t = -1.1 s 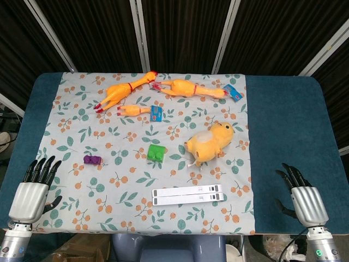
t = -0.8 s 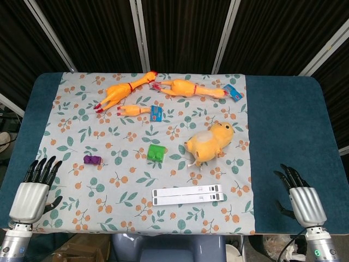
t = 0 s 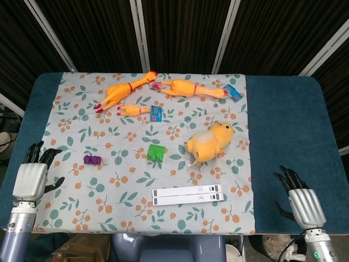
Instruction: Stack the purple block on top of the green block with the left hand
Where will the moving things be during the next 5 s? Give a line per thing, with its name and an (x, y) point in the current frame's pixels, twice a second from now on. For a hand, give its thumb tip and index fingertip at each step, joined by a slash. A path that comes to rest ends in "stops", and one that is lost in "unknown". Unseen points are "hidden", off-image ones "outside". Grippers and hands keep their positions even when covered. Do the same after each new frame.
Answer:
left robot hand: (64, 178)/(61, 151) (80, 152)/(78, 129) (93, 160)/(95, 139) (97, 164)/(99, 144) (95, 165)/(96, 145) (98, 166)/(99, 148) (96, 167)/(97, 150) (95, 168)/(96, 151) (94, 167)/(96, 153) stops

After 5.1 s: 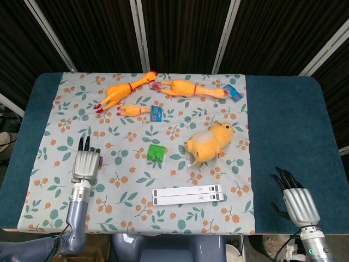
purple block: (94, 160) (119, 153) (136, 147) hidden hidden hidden hidden hidden hidden hidden (151, 153)
left robot hand: (96, 166)/(99, 153) (119, 160)/(123, 146) (136, 153)/(141, 140) (152, 154)/(156, 141) (159, 157)/(164, 145) (160, 158)/(165, 146) (159, 159)/(164, 147) (158, 159)/(163, 147) (156, 159)/(161, 147) (156, 160)/(161, 148) (162, 161)/(170, 143)

